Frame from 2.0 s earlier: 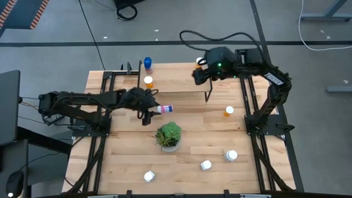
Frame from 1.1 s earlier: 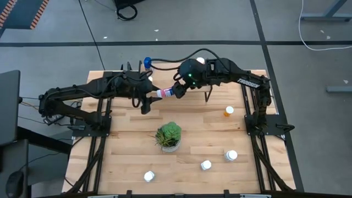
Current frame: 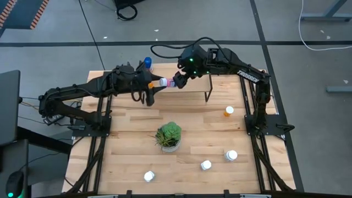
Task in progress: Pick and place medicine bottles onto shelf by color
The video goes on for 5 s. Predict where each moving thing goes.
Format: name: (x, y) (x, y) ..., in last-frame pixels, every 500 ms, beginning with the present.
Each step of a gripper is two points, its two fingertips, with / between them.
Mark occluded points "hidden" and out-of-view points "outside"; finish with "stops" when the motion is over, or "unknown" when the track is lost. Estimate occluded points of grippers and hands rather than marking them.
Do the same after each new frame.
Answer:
pink-labelled bottle with white cap: (167, 83) (166, 78) (166, 78) (166, 78) (166, 77) (165, 74) (164, 71) (165, 68) (166, 63) (168, 59) hidden
robot's left gripper: (164, 78)/(166, 85) (162, 73)/(165, 80) (163, 73)/(166, 80) (164, 73)/(166, 80) (164, 71)/(167, 78) (163, 67)/(166, 74) (163, 65)/(166, 72) (163, 60)/(167, 66) (160, 59)/(165, 63) (164, 56)/(169, 60) (165, 60)/(171, 62)
robot's right gripper: (173, 79)/(182, 72) (176, 82)/(183, 75) (177, 77)/(186, 69) (175, 77)/(184, 69) (174, 77)/(183, 70) (171, 77)/(179, 70) (170, 76)/(179, 69) (171, 81)/(179, 74) (174, 94)/(183, 87) (179, 97)/(188, 90) (187, 92)/(197, 85)

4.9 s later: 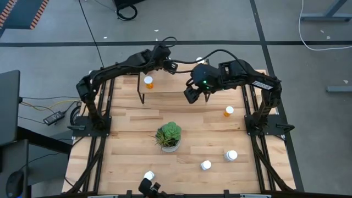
robot's left gripper: (165, 59)/(171, 62) (164, 59)/(169, 62) (164, 61)/(170, 64) (162, 61)/(168, 64) (160, 63)/(166, 66) (160, 63)/(167, 66) (161, 62)/(168, 66) (157, 56)/(165, 60) (164, 69)/(167, 75) (151, 72)/(152, 78) (137, 74)/(139, 80)
robot's right gripper: (185, 92)/(195, 85) (189, 91)/(199, 84) (191, 92)/(201, 84) (191, 91)/(201, 83) (191, 91)/(201, 83) (191, 91)/(201, 83) (191, 90)/(201, 83) (191, 92)/(201, 83) (192, 104)/(200, 94) (189, 105)/(195, 96) (193, 141)/(202, 133)

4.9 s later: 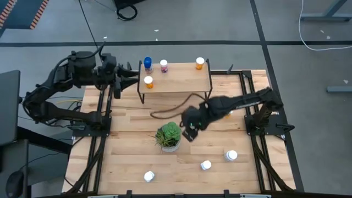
white bottle with blue label: (205, 165) hidden hidden hidden (205, 165) (205, 165) (205, 166) (205, 143) (206, 115) (206, 86) (205, 84)
robot's right gripper: (189, 134)/(197, 126) (203, 163)/(215, 159) (203, 167)/(216, 166) (201, 165)/(214, 165) (199, 166)/(212, 166) (201, 165)/(212, 165) (203, 166)/(210, 166) (198, 151)/(205, 149) (195, 115)/(201, 112) (197, 93)/(202, 89) (201, 81)/(207, 77)

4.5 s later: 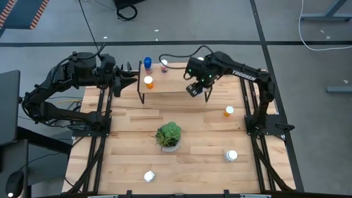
white bottle with blue label: (206, 86) (205, 84) (204, 82) (202, 80) stops
robot's left gripper: (135, 75)/(138, 79) (135, 74)/(137, 78) (139, 73)/(142, 77) (142, 74)/(145, 77) (142, 74)/(145, 77) (142, 74)/(145, 77) (142, 74)/(145, 78) (142, 74)/(145, 77) (144, 74)/(147, 78) (146, 76)/(149, 80) (147, 80)/(149, 85)
robot's right gripper: (197, 93)/(202, 89) (201, 81)/(207, 77) (203, 82)/(208, 78) (200, 81)/(206, 77) (199, 81)/(205, 77) (199, 75)/(206, 70) (205, 68)/(213, 63) (219, 68)/(228, 65) (227, 96)/(236, 94) (225, 107)/(235, 104) (223, 109)/(233, 105)

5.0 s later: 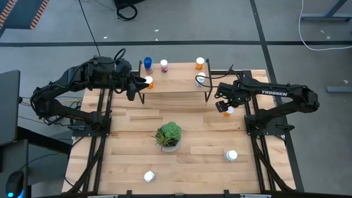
robot's right gripper: (223, 109)/(233, 105) (224, 112)/(233, 107) (225, 113)/(233, 108) (225, 109)/(233, 104) (224, 113)/(232, 108) (225, 112)/(232, 109) (227, 115)/(234, 112) (225, 114)/(231, 111) (224, 113)/(230, 111) (221, 111)/(227, 109) (215, 112)/(220, 109)

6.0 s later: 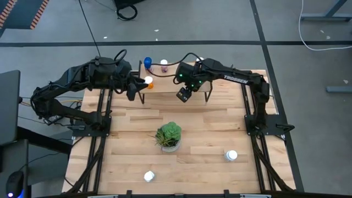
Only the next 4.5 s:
robot's left gripper: (146, 81)/(149, 85) (145, 82)/(148, 86) (145, 82)/(148, 86) (145, 82)/(148, 86) (145, 82)/(148, 86) (145, 82)/(148, 86) (162, 88)/(165, 93) (183, 95)/(184, 102) (190, 97)/(191, 102) (190, 90)/(192, 95)
robot's right gripper: (184, 95)/(189, 90) (185, 88)/(190, 82) (184, 85)/(189, 80) (184, 86)/(190, 80) (184, 86)/(190, 80) (185, 82)/(191, 77) (194, 81)/(201, 75) (210, 87)/(217, 81) (215, 85)/(223, 79) (215, 84)/(223, 78)

